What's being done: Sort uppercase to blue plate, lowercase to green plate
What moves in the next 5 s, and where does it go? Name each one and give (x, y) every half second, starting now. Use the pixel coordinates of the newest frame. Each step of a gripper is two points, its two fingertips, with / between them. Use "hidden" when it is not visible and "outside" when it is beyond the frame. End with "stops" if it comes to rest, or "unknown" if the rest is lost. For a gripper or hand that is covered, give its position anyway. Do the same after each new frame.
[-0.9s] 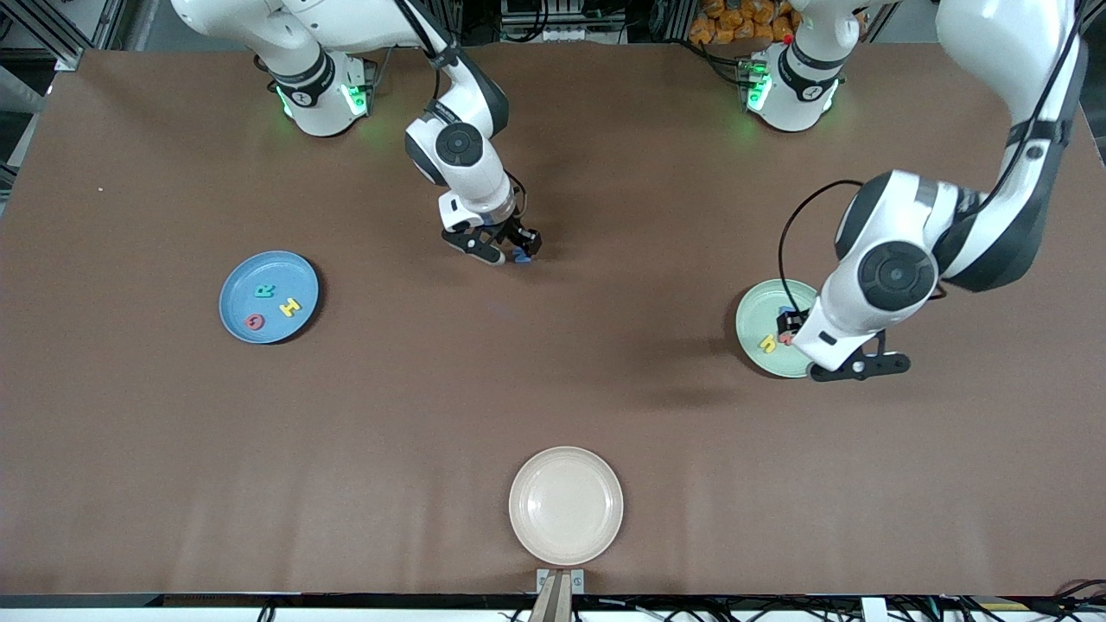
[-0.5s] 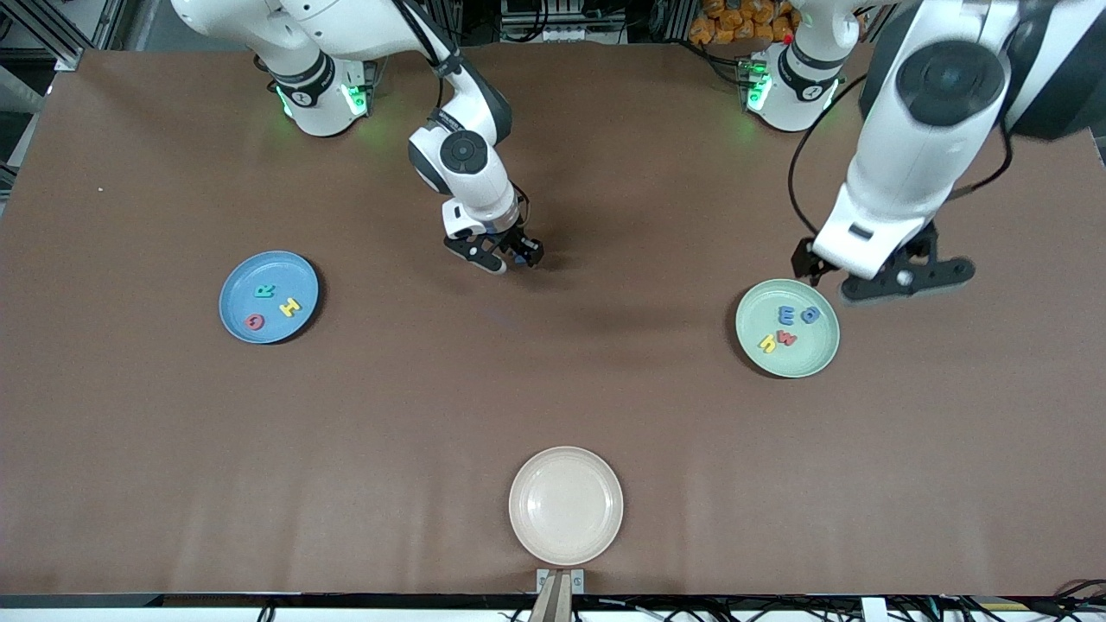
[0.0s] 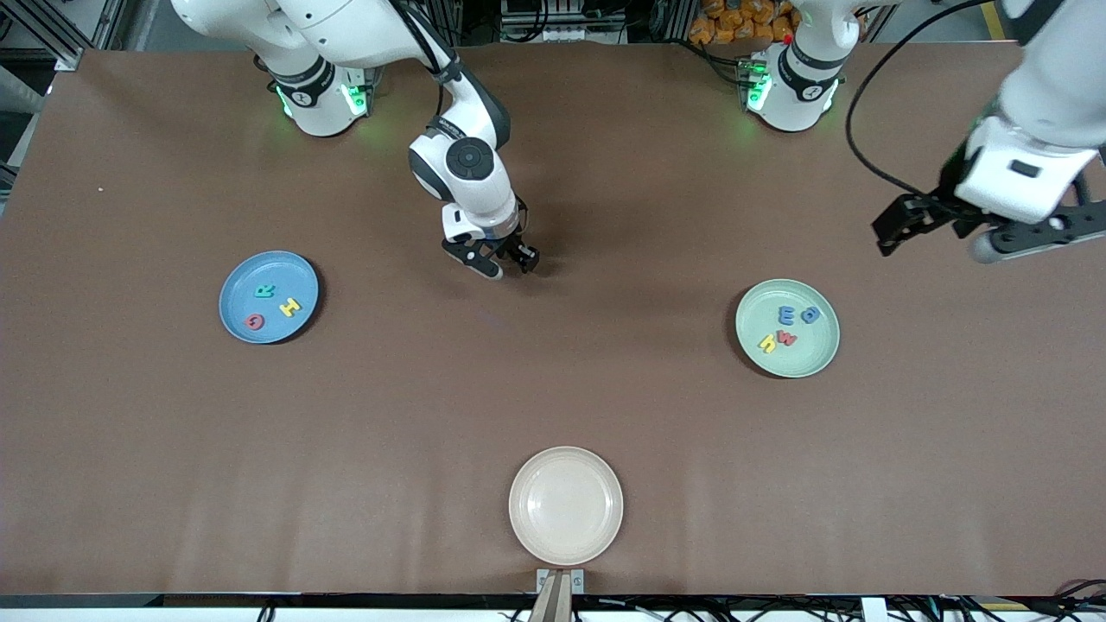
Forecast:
robot's left gripper: (885, 251)/(954, 234) (936, 234)/(1008, 215) (957, 238)/(1028, 220) (955, 238)/(1026, 222) (949, 239)/(1020, 223) (943, 241)/(1012, 226) stops
robot's right gripper: (502, 256)/(525, 270) (506, 256)/(529, 270) (506, 256)/(528, 270) (506, 254)/(528, 269) (507, 253)/(529, 268) (509, 252)/(531, 267) (511, 252)/(531, 265) (513, 253)/(530, 264) (514, 253)/(530, 264) (494, 263)/(512, 273) (432, 289)/(453, 296)

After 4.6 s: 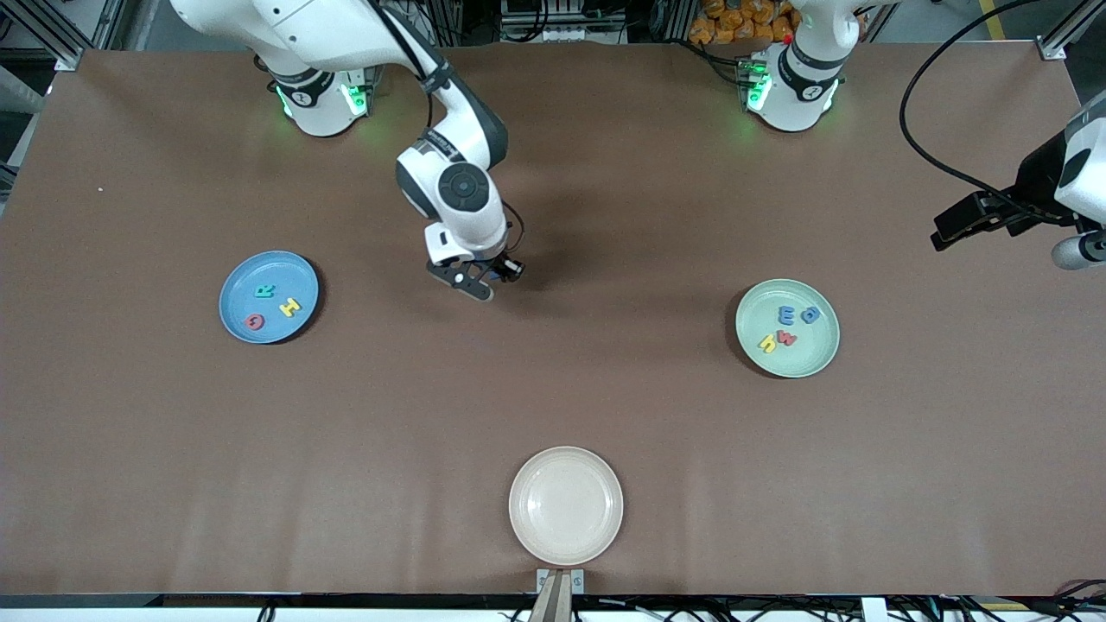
robot's left gripper: (938, 245)/(1006, 231) (938, 246)/(1006, 231) (938, 246)/(1005, 231) (938, 246)/(1006, 231) (938, 246)/(1005, 232) (938, 246)/(1006, 232) (939, 247)/(1007, 231) (943, 247)/(1010, 231) (950, 247)/(1018, 231) (953, 247)/(1021, 231) (977, 246)/(1047, 231)
robot's right gripper: (484, 268)/(503, 278) (415, 294)/(436, 299) (341, 300)/(365, 300) (282, 294)/(305, 291) (260, 289)/(282, 285) (264, 281)/(287, 277) (253, 285)/(293, 279) (211, 287)/(260, 281) (118, 262)/(181, 259) (27, 235)/(104, 236) (14, 230)/(91, 237)

